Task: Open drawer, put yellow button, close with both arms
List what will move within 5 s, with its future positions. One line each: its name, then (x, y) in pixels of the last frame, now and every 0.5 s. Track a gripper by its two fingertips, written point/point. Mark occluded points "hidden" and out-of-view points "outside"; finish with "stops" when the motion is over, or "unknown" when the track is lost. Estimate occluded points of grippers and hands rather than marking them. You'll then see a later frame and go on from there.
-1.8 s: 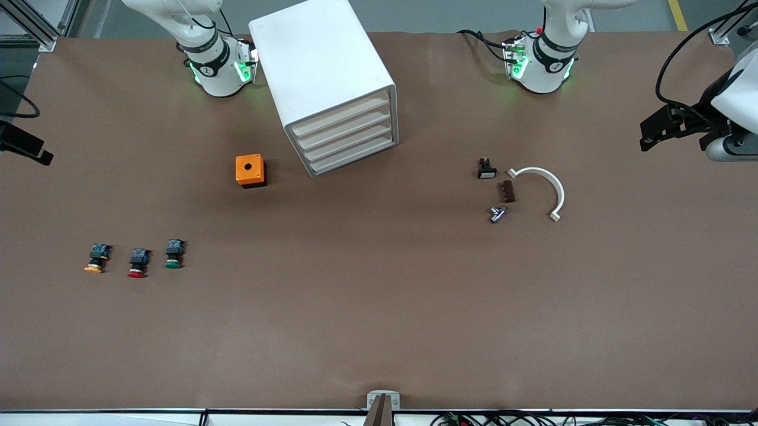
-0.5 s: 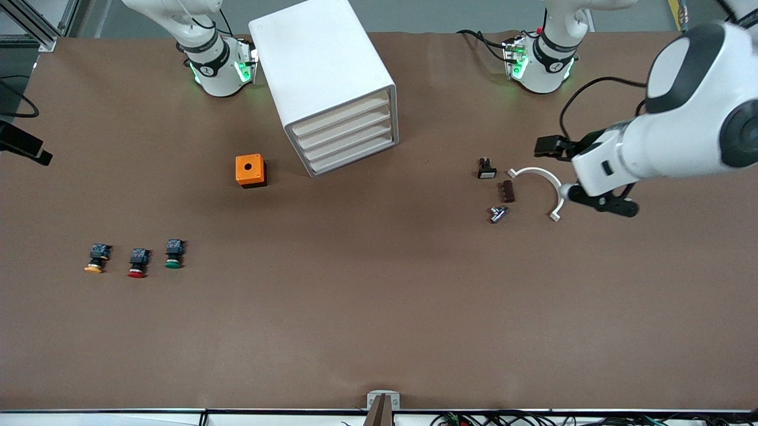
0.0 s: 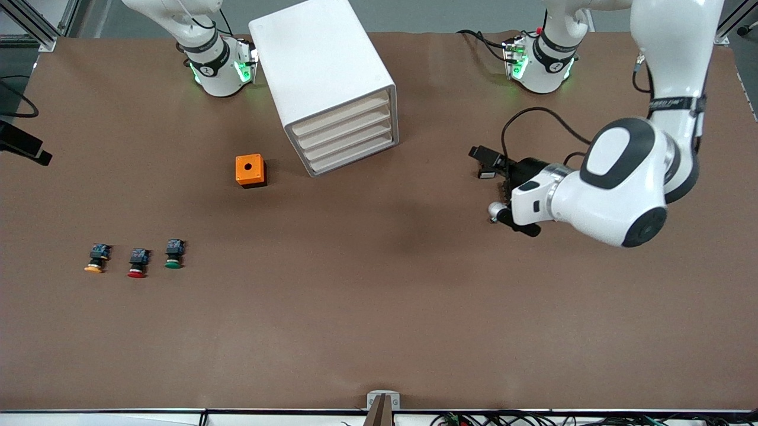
yellow push button: (97, 258) (97, 258) (97, 258) (97, 258) (97, 258) (97, 258) (97, 258) (95, 260) (92, 264) (86, 265) (73, 241)
white drawer: (322, 70) (322, 70) (322, 70) (322, 70) (322, 70) (322, 70) (322, 70) (327, 81) (336, 101) (344, 119) (346, 123)
robot's left gripper: (470, 152)/(496, 168) (409, 159)/(430, 174) (372, 143)/(387, 159) (351, 123)/(363, 143) (342, 115)/(352, 131) (330, 108)/(336, 118) (333, 114)/(334, 117) (333, 122)/(335, 125) (342, 143)/(344, 146) (357, 161)/(358, 164) (359, 164)/(363, 170)
robot's right gripper: outside/(47, 160) outside/(45, 161) outside/(37, 202) (34, 240)/(74, 244) (61, 251)/(96, 252) (73, 246)/(105, 248) (85, 245)/(115, 248) (93, 246)/(115, 248) (98, 248)/(111, 250) (87, 253)/(100, 254) (71, 224)/(87, 226)

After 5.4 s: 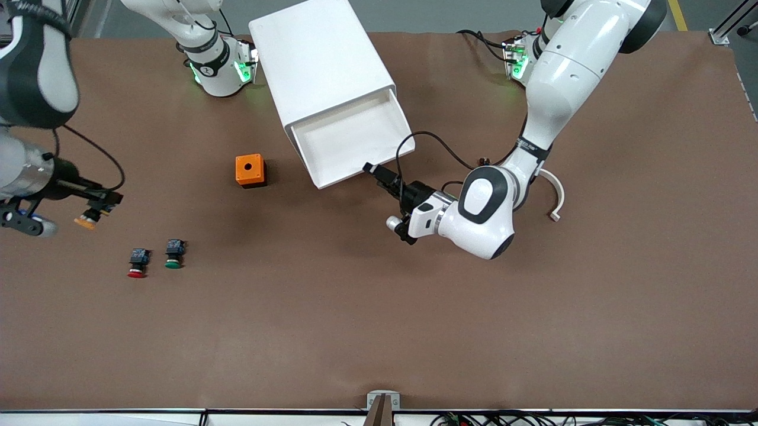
yellow push button: (92, 213) (207, 155) (277, 149) (339, 145) (348, 147) (354, 149) (354, 149) (354, 148) (353, 147) (347, 136) (340, 122)
white drawer: (346, 123) (346, 123) (346, 123) (346, 123) (346, 123) (346, 123) (346, 123) (346, 123) (344, 121) (338, 109) (328, 84)
robot's left gripper: (364, 167)/(376, 180) (395, 180)/(413, 201) (418, 191)/(440, 215) (428, 200)/(451, 224) (429, 204)/(452, 228) (431, 205)/(454, 229) (427, 206)/(452, 229) (391, 193)/(421, 209) (370, 180)/(402, 193) (356, 165)/(388, 176) (340, 149)/(373, 159)
robot's right gripper: (103, 192)/(119, 198) (218, 140)/(231, 153) (314, 120)/(322, 134) (353, 131)/(361, 144) (362, 131)/(369, 144) (366, 137)/(373, 149) (357, 119)/(375, 148) (284, 95)/(304, 132) (125, 95)/(161, 120) (30, 120)/(76, 131) (7, 142)/(55, 147)

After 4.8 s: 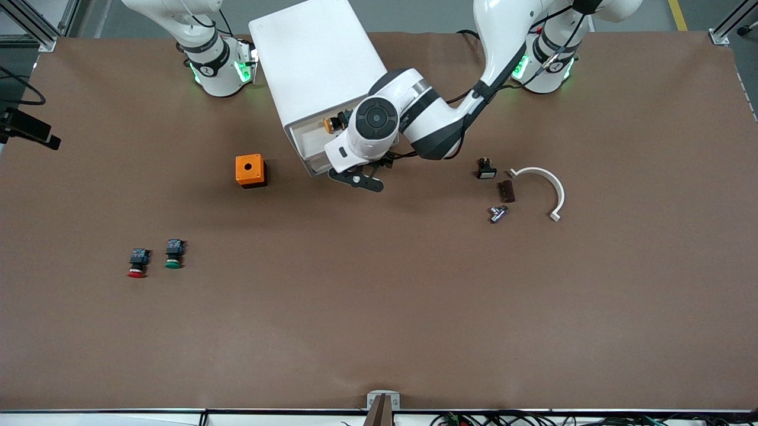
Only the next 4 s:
white drawer: (332, 93) (322, 70) stops
robot's left gripper: (344, 153)/(376, 163) (333, 138)/(365, 147) (327, 130)/(359, 139) (336, 148)/(368, 156) (411, 211)/(446, 220) (483, 232)/(522, 234) (544, 234)/(586, 236) (628, 206)/(678, 206) (641, 184)/(693, 183)
robot's right gripper: (9, 139)/(57, 144) (16, 145)/(64, 150) (25, 150)/(74, 153) (13, 152)/(63, 156) stops

